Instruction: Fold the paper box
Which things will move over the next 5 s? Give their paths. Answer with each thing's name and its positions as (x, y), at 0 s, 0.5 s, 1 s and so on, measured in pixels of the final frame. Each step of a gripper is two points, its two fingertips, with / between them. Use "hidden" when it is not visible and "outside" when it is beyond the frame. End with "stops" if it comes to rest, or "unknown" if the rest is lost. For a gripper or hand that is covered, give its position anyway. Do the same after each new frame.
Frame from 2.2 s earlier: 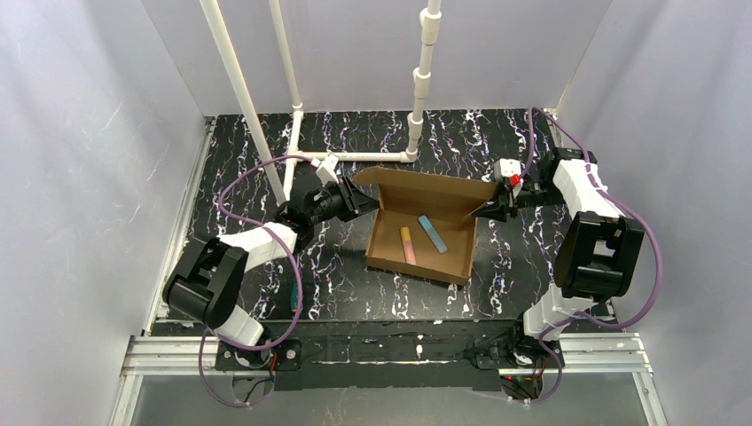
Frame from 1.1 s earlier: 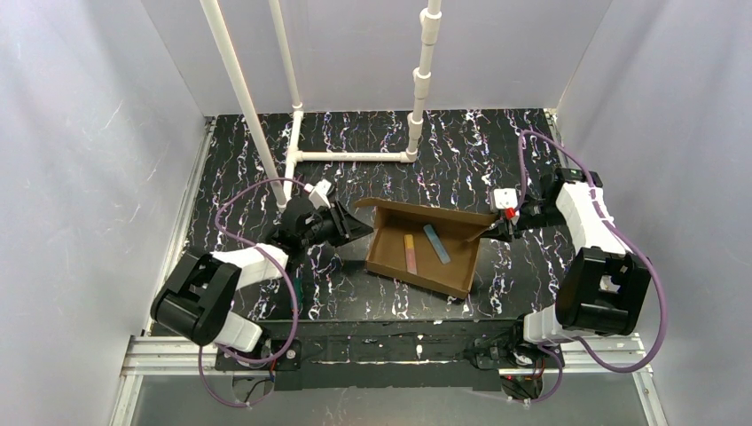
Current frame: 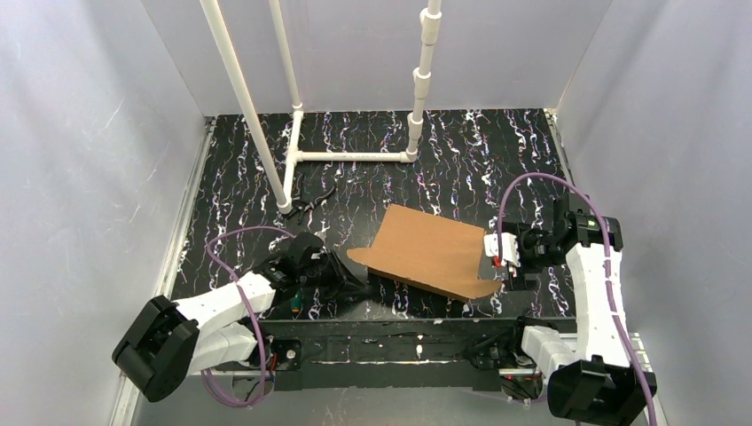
brown cardboard box: (427, 253) (427, 253) (428, 243) (429, 240) (430, 238) stops
robot's left gripper: (361, 289)/(363, 287) (369, 281)/(369, 281) (387, 251)/(388, 251) (357, 279)/(357, 277) (360, 268)/(378, 258) (368, 268)/(383, 259) (381, 262)/(393, 254) (391, 258)/(394, 255) (391, 255)/(395, 253) (391, 258)/(395, 255) (393, 255)/(401, 247)
robot's right gripper: (501, 280)/(497, 243) (500, 233)/(502, 224) (463, 255)/(463, 255) (457, 248)/(459, 245) (445, 253)/(448, 244) (474, 276)/(467, 245) (477, 281)/(465, 255) (474, 280)/(464, 259) (458, 264)/(454, 238) (449, 234)/(464, 213) (461, 207)/(482, 200)

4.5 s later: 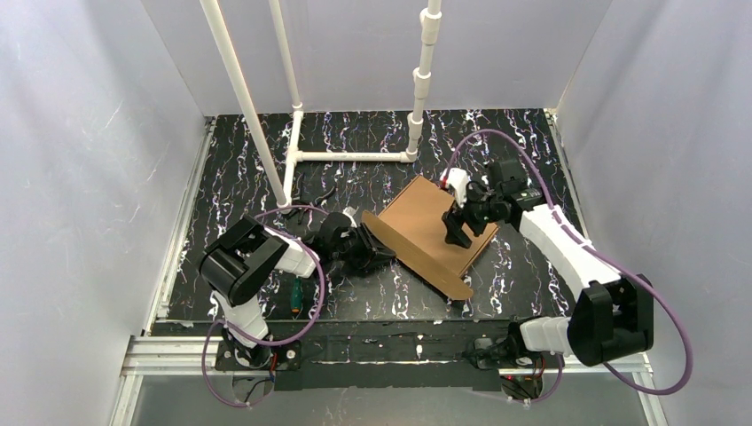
robot's left gripper: (391, 258)/(394, 255) (393, 255)/(399, 249) (392, 260)/(401, 249) (398, 251)/(402, 244) (400, 243)/(400, 243) (394, 249)/(394, 249) (392, 252)/(392, 252) (392, 253)/(392, 253) stops
robot's right gripper: (446, 240)/(459, 217) (459, 209)/(480, 200) (460, 208)/(478, 205) (458, 212)/(474, 212) (461, 209)/(476, 213) (460, 213)/(473, 218) (468, 216)/(479, 223) (466, 223)/(475, 231) (471, 223)/(481, 231) (479, 226)/(490, 237) (472, 230)/(480, 242)

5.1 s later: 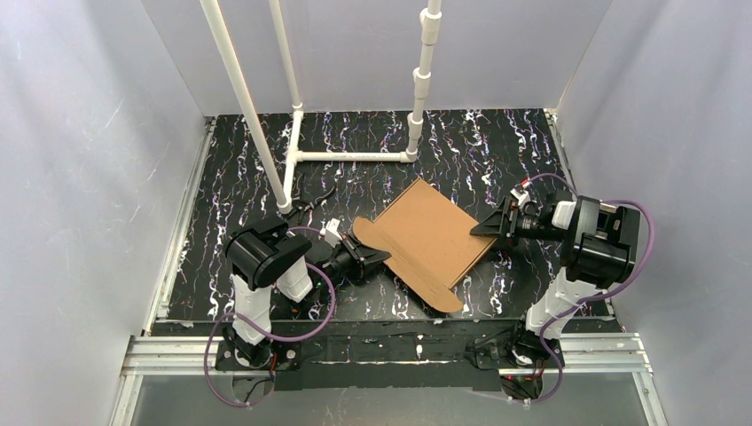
brown cardboard box: (427, 242) (427, 242) (427, 242) (431, 235) (435, 227) (442, 211) (449, 195) (456, 180) (442, 196) (428, 209) (403, 239)
robot's left gripper: (389, 257)/(389, 257) (389, 257)/(389, 257) (389, 258)/(389, 258) (380, 270)/(385, 263) (368, 278)/(374, 270) (372, 265)/(380, 261) (365, 264)/(375, 262) stops
robot's right gripper: (472, 230)/(480, 242) (470, 231)/(473, 246) (465, 236)/(468, 248) (470, 232)/(470, 238) (483, 214)/(483, 215) (495, 190)/(499, 186) (506, 167)/(521, 156) (482, 169)/(501, 148) (476, 202)/(488, 179) (459, 232)/(471, 204) (438, 267)/(443, 231)

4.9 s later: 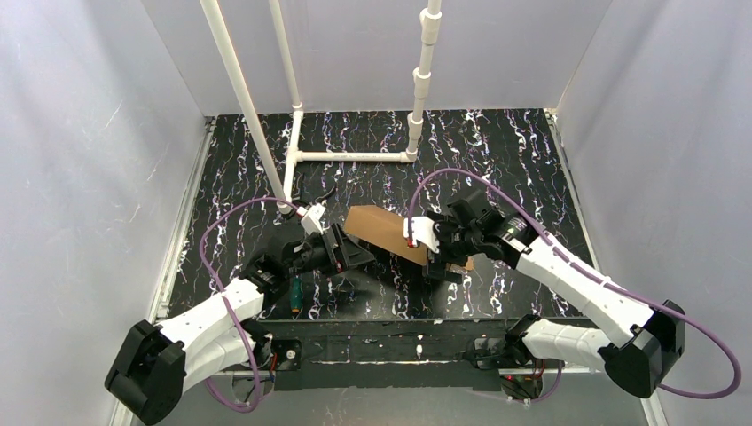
brown cardboard box: (403, 239) (402, 239) (405, 237) (407, 237) (407, 237) (409, 234) (416, 232) stops
robot's left gripper: (358, 262)/(372, 258) (357, 267)/(369, 258) (359, 259)/(368, 245) (363, 250)/(365, 247) (366, 276)/(366, 276) (379, 261)/(379, 261) (375, 234)/(375, 234) (357, 216)/(381, 217) (361, 232)/(384, 239) (356, 230)/(379, 237) (357, 241)/(380, 246)
robot's right gripper: (433, 275)/(434, 239) (439, 277)/(439, 240) (435, 273)/(430, 237) (411, 243)/(413, 205) (468, 199)/(469, 199) (450, 224)/(450, 224) (447, 257)/(448, 256) (474, 201)/(491, 196) (467, 188)/(484, 184) (474, 221)/(488, 196) (474, 216)/(491, 200)

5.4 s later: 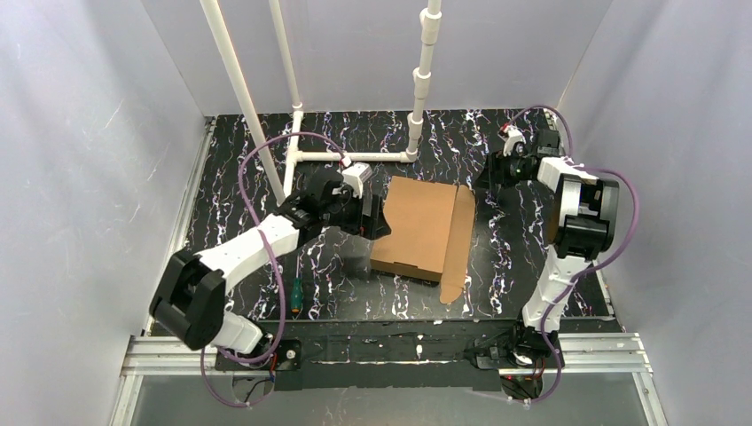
robot's right gripper: (473, 183)/(488, 179) (463, 179)/(474, 177) (463, 198)/(469, 196) (469, 211)/(472, 210) (475, 218)/(475, 218) (467, 215)/(467, 215) (468, 215)/(468, 215) (468, 215)/(468, 215) (466, 216)/(466, 216) (462, 215)/(462, 215) (458, 209)/(458, 209)

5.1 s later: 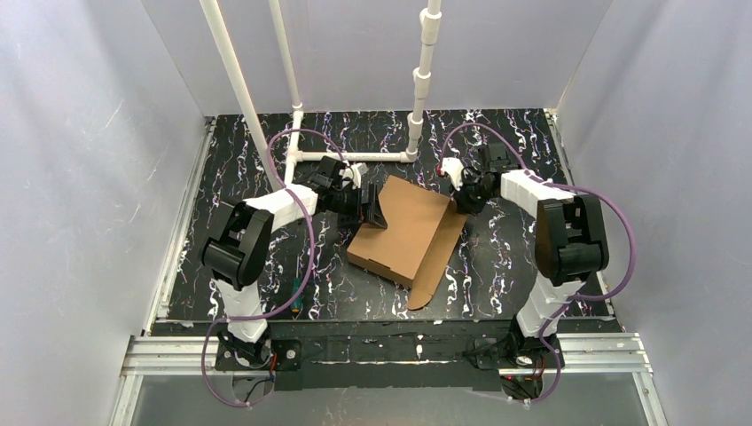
robot's left gripper: (367, 227)/(386, 226) (367, 227)/(386, 226) (358, 216)/(380, 215) (337, 246)/(348, 246) (329, 258)/(336, 257) (351, 253)/(355, 253) (350, 244)/(354, 244) (331, 247)/(352, 246) (335, 251)/(354, 250) stops
robot's right gripper: (458, 210)/(458, 210) (454, 216)/(458, 208) (461, 213)/(471, 195) (454, 248)/(455, 245) (446, 233)/(446, 233) (436, 213)/(436, 213) (452, 207)/(455, 203) (471, 292)/(459, 266) (461, 295)/(447, 274) (451, 292)/(440, 274) (448, 291)/(442, 280)

